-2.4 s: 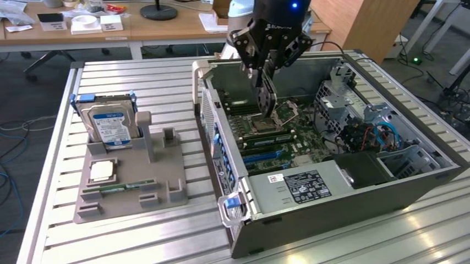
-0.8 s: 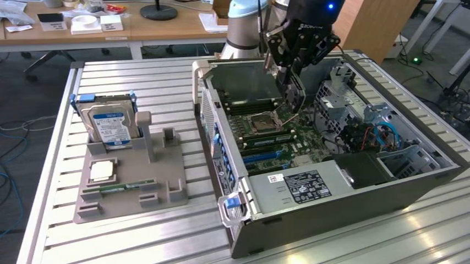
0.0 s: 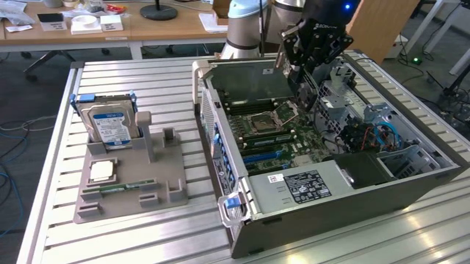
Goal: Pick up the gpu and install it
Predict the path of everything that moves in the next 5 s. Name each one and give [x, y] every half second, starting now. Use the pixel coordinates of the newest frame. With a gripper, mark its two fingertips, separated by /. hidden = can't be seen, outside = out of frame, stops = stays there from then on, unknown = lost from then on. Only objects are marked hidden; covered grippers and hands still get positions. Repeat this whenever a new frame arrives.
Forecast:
graphics card: [302, 81] [308, 81] [315, 80] [323, 79] [330, 77] [335, 76] [337, 76] [339, 76] stops
gripper: [302, 79]/[295, 80] [310, 78]/[303, 79] [318, 78]/[311, 78] [325, 77]/[318, 77] [332, 76]/[325, 76] [338, 76]/[331, 76] [339, 76]/[332, 76] [340, 75]/[333, 76] [343, 75]/[336, 75] stops

